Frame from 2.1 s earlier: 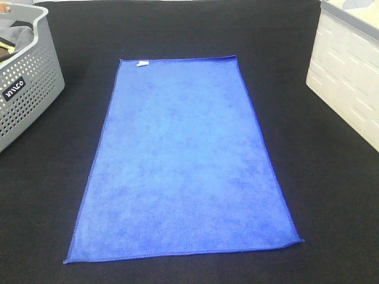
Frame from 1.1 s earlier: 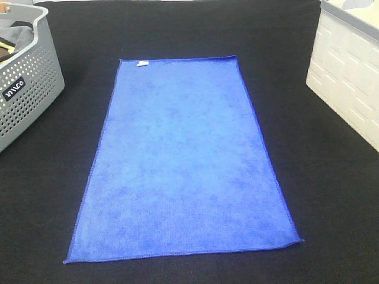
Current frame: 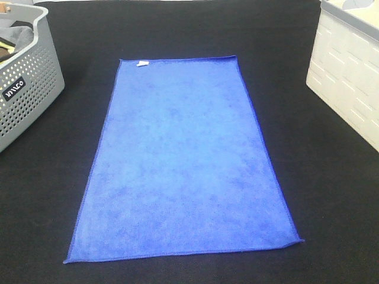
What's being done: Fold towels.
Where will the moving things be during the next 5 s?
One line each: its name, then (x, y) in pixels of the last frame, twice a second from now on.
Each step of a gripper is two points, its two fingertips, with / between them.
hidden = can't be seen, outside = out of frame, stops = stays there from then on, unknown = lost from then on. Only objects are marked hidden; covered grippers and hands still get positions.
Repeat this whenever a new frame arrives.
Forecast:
left gripper: outside outside outside outside outside outside outside (72, 210)/(34, 230) (91, 217)/(54, 236) (99, 220)/(73, 234) (99, 228)/(88, 235)
right gripper: outside outside outside outside outside outside outside (284, 190)/(323, 206) (269, 200)/(303, 216) (256, 208)/(285, 222) (252, 215)/(272, 222)

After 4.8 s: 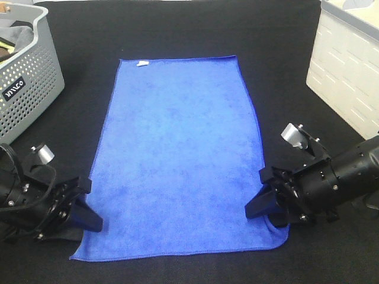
blue towel: (181, 164) (182, 164) (182, 166) (182, 158) (181, 150) (180, 139) (180, 117) (181, 107) (181, 109) stops
left gripper: (101, 225)/(83, 235) (96, 231)/(93, 234) (82, 232)/(79, 235) (83, 205)/(80, 209) (84, 178)/(81, 182) (89, 144)/(86, 148) (109, 83)/(106, 86) (123, 60)/(120, 63) (131, 63)/(119, 68) (133, 70)/(108, 79) (123, 86)/(96, 97)
right gripper: (247, 212)/(273, 222) (260, 219)/(271, 223) (269, 219)/(280, 224) (264, 192)/(274, 196) (260, 165)/(267, 168) (254, 134)/(260, 137) (241, 87)/(246, 89) (235, 72)/(239, 73) (233, 73)/(249, 77) (233, 78)/(263, 85) (237, 97)/(267, 106)

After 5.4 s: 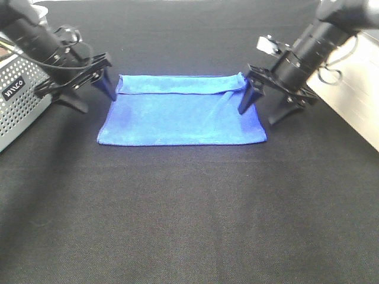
blue towel: (182, 111) (182, 111) (182, 111) (182, 111) (180, 123) (178, 133) (177, 121) (177, 111) (178, 113) stops
left gripper: (114, 99)/(86, 111) (102, 131)/(70, 145) (115, 128)/(87, 142) (117, 133)/(103, 139) (103, 149)/(100, 150) (91, 154)/(88, 155) (94, 122)/(91, 124) (102, 96)/(99, 98) (113, 98)/(97, 107) (115, 99)/(87, 113) (121, 109)/(104, 115)
right gripper: (240, 112)/(271, 123) (245, 123)/(275, 131) (240, 125)/(268, 132) (244, 130)/(258, 133) (256, 144)/(260, 145) (263, 150)/(267, 150) (260, 117)/(264, 117) (252, 100)/(256, 101) (242, 99)/(262, 108) (245, 97)/(280, 107) (246, 97)/(281, 107)

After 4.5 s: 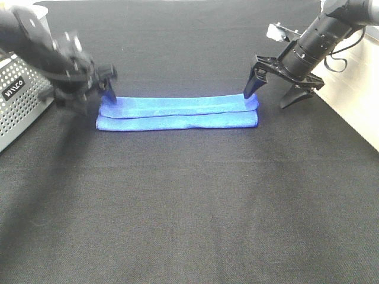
blue towel: (178, 113) (180, 113) (175, 113) (150, 106) (156, 108) (172, 112) (177, 114) stops
left gripper: (115, 99)/(86, 114) (121, 109)/(105, 116) (112, 109)/(107, 111) (99, 72)/(95, 74) (141, 68)/(130, 75) (196, 72)/(176, 86) (193, 48)/(170, 65) (143, 38)/(121, 53) (141, 40)/(118, 54) (141, 41)/(118, 55) (134, 31)/(110, 45)
right gripper: (246, 97)/(281, 106) (246, 97)/(281, 107) (246, 98)/(281, 108) (246, 100)/(282, 111) (246, 101)/(282, 112) (245, 102)/(282, 113) (226, 77)/(264, 89) (145, 49)/(176, 76) (141, 79)/(168, 105) (171, 87)/(196, 111) (202, 87)/(230, 105)

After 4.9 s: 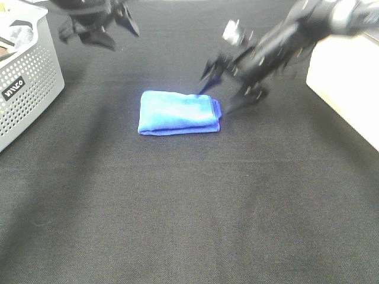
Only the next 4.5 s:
left gripper: (138, 34)/(114, 48) (110, 13)/(81, 23) outside outside outside outside outside outside outside outside
right gripper: (200, 92)/(226, 111) (218, 51)/(257, 65) outside outside outside outside outside outside outside outside

